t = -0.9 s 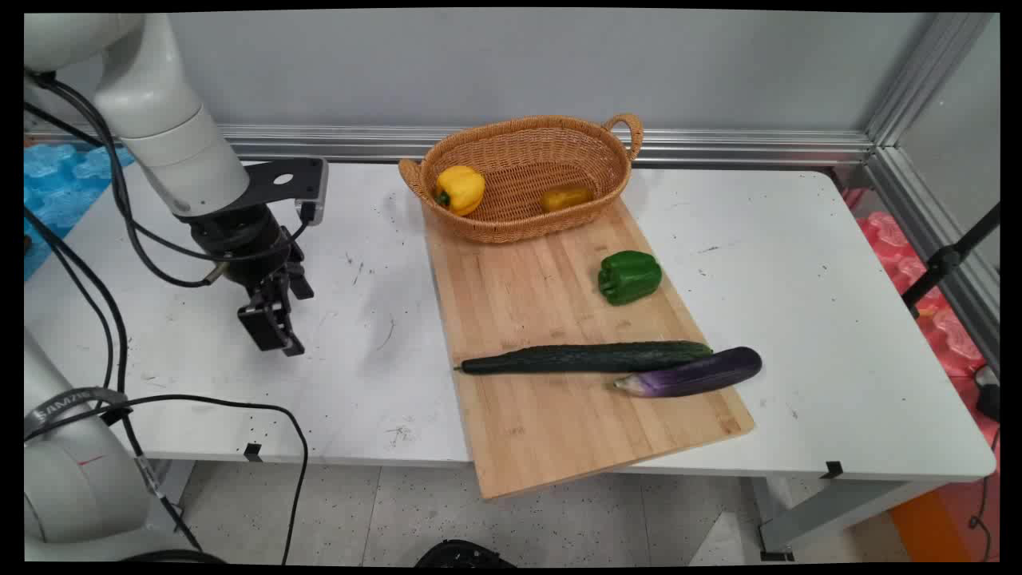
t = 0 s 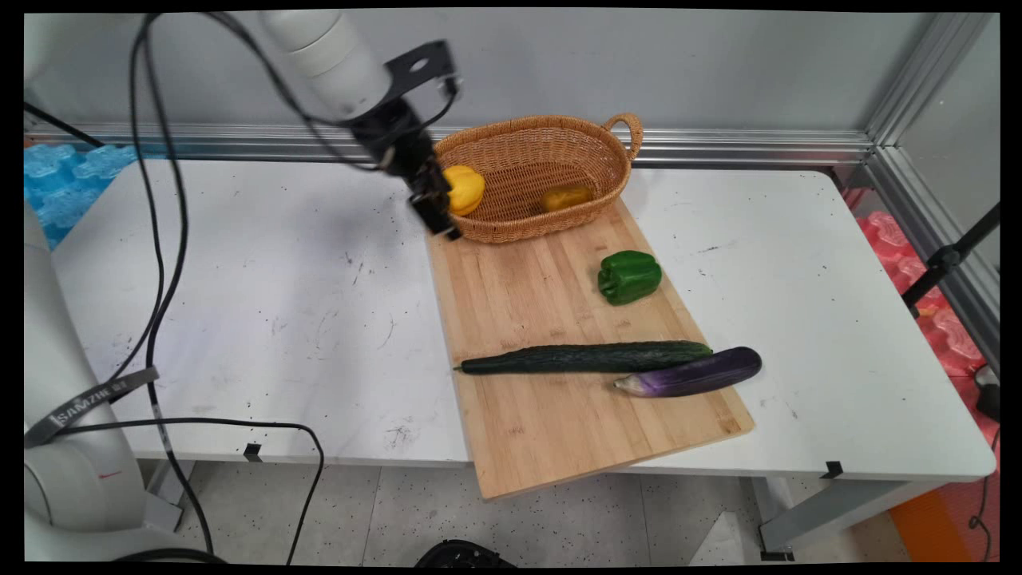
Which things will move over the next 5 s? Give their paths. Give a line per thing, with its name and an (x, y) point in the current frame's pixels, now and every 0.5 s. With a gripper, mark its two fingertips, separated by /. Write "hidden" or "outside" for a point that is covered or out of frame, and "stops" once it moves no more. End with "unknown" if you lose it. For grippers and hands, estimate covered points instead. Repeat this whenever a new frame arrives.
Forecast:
brown potato: (567, 200) (567, 200) (567, 200) (567, 200) (567, 200) (567, 199) (571, 188) (575, 177) (581, 166) (593, 171) (575, 219)
robot gripper: (455, 236)/(447, 198) (518, 188)/(508, 152) (554, 185)/(541, 150) (560, 192)/(548, 160) (566, 199)/(555, 170) (572, 205)/(562, 178) (576, 193)/(567, 167) (581, 181)/(571, 156) (589, 169)/(579, 145) (604, 174)/(592, 151) (585, 225)/(576, 198)

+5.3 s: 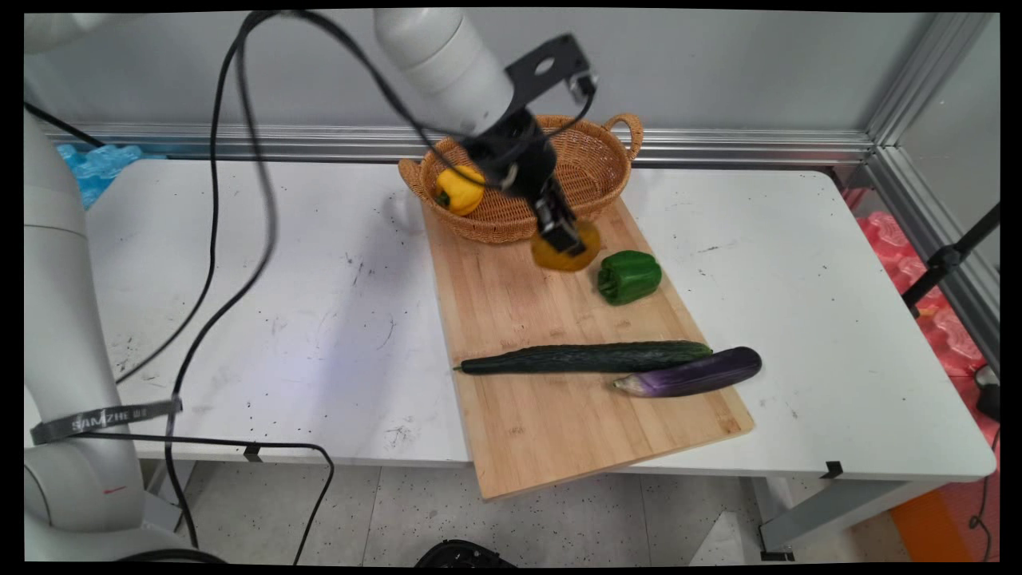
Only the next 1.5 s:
brown potato: (565, 244) (541, 287) (534, 300) (536, 306)
robot gripper: (575, 252)/(567, 224) (546, 296)/(543, 266) (538, 311)/(536, 281) (539, 320)/(538, 288)

